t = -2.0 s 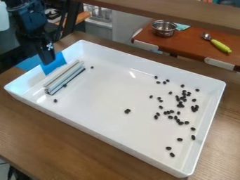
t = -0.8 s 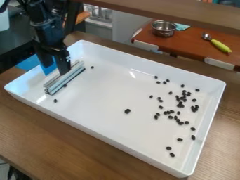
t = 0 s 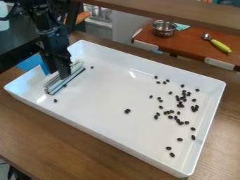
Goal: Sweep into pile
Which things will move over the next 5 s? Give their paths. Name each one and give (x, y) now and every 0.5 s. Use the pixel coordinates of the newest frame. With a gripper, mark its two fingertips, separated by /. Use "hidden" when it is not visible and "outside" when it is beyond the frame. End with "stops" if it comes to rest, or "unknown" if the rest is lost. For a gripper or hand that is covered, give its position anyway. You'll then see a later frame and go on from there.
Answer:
silver aluminum bar: (64, 77) (65, 78) (75, 81) (98, 90) (124, 97) (153, 104) (185, 113) (188, 122) (164, 75) (108, 64) (73, 62)
black beans: (173, 107) (173, 107) (173, 107) (174, 107) (175, 107) (181, 108) (195, 114) (195, 119) (189, 119) stops
black robot gripper: (52, 73)/(65, 78) (56, 74)/(66, 79) (66, 77)/(75, 82) (89, 86)/(99, 90) (115, 94)/(125, 98) (144, 102)/(156, 105) (176, 112)/(190, 115) (180, 120)/(195, 125) (152, 76)/(165, 76) (98, 62)/(109, 65) (64, 60)/(74, 64)

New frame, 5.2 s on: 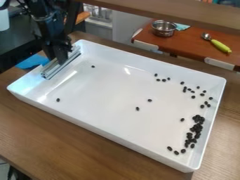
silver aluminum bar: (61, 62) (67, 68) (81, 73) (106, 80) (132, 85) (150, 87) (182, 99) (198, 105) (169, 78) (128, 53) (73, 62)
black beans: (188, 119) (188, 119) (188, 119) (188, 119) (189, 119) (191, 117) (196, 119) (198, 120) (197, 119) stops
black robot gripper: (52, 60)/(62, 64) (59, 65)/(69, 69) (73, 69)/(83, 73) (99, 76)/(109, 80) (125, 82)/(136, 85) (144, 84)/(155, 87) (176, 97)/(189, 101) (190, 104)/(205, 108) (160, 76)/(174, 79) (118, 51)/(131, 54) (62, 60)/(73, 64)

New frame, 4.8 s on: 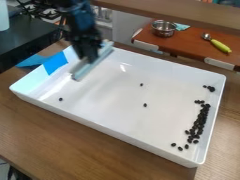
silver aluminum bar: (92, 60) (53, 65) (50, 76) (52, 84) (76, 91) (105, 99) (134, 107) (158, 112) (174, 115) (166, 91) (129, 78)
black robot gripper: (81, 59)/(92, 62) (42, 63)/(53, 68) (40, 73)/(51, 79) (43, 80)/(53, 86) (67, 88)/(78, 93) (97, 96)/(108, 101) (126, 105)/(138, 109) (150, 110)/(163, 114) (166, 113)/(179, 117) (157, 89)/(170, 91) (118, 77)/(131, 81)

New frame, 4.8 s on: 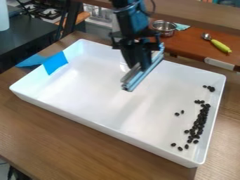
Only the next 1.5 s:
silver aluminum bar: (143, 67) (107, 95) (100, 103) (125, 114)
black robot gripper: (132, 68)/(145, 70) (98, 91)/(109, 96) (91, 98)/(102, 105) (117, 109)/(128, 114)

